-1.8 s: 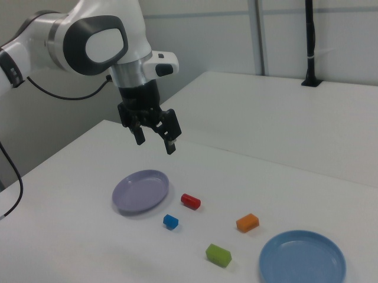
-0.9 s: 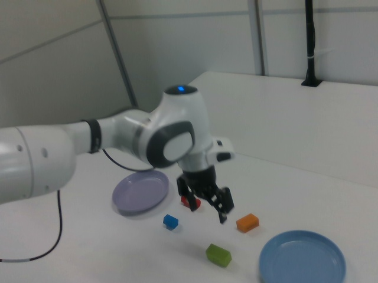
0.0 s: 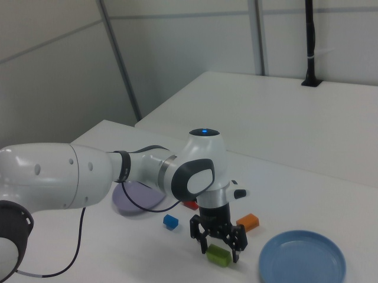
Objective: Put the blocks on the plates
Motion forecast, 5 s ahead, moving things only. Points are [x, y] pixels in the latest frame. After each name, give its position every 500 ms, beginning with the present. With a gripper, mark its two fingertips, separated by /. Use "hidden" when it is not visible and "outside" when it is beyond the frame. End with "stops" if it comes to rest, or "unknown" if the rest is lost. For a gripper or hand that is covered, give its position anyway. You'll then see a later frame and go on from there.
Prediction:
green block: [219, 255] [236, 242] [256, 236] [280, 252] [286, 258] [287, 262] stops
orange block: [247, 223] [247, 223] [247, 223] [247, 223] [247, 223] [247, 223] [255, 225] [268, 229] [280, 233] [288, 237] [292, 242]
gripper: [235, 260]/[207, 252] [232, 262]/[212, 256] [275, 246]/[252, 239] [298, 263]/[276, 255] [299, 261]/[271, 252] [279, 237]/[253, 224] [258, 233]/[242, 219] [254, 231]/[247, 225] [278, 224]/[272, 217] [293, 247]/[287, 239] [295, 251]/[281, 231]

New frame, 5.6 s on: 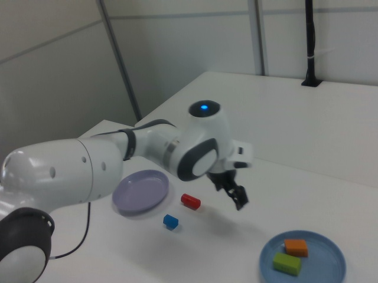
red cylinder block: [191, 202] [188, 202] [184, 203] [183, 204] [181, 206] [180, 205] [177, 196] [169, 195] [160, 195] [151, 195] hidden
gripper: [241, 209]/[222, 191] [210, 203]/[190, 190] [199, 208]/[178, 199] [200, 207]/[179, 197] [196, 205]/[175, 201] [191, 210]/[179, 208] [187, 204]/[179, 202] [150, 187]/[142, 186] [152, 191]/[144, 190] [157, 188]/[138, 184] [171, 190]/[150, 184]

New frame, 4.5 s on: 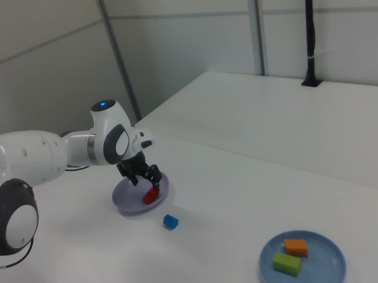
blue cube: [171, 222] [171, 222] [171, 222] [171, 222] [163, 201] [156, 181] [149, 183] [141, 192] [139, 195] stops
gripper: [157, 188]/[138, 184] [171, 190]/[150, 184] [182, 218]/[159, 212] [180, 222]/[162, 217] [178, 225]/[167, 223] [174, 184]/[164, 183] [144, 184]/[135, 183] [149, 189]/[133, 187] [158, 179]/[136, 176] [174, 168]/[153, 163] [173, 160]/[152, 151]

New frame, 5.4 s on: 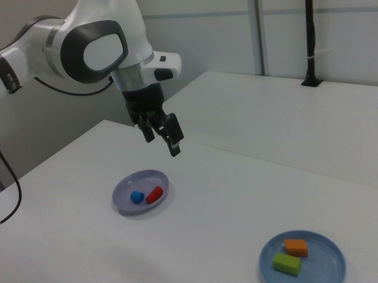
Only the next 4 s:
gripper: [176, 154]/[152, 142] [181, 154]/[156, 141] [171, 150]/[146, 138] [170, 146]/[145, 135] [172, 147]/[146, 138] [171, 145]/[145, 137] [171, 146]/[145, 137] [168, 150]/[142, 141] [166, 149]/[140, 141]

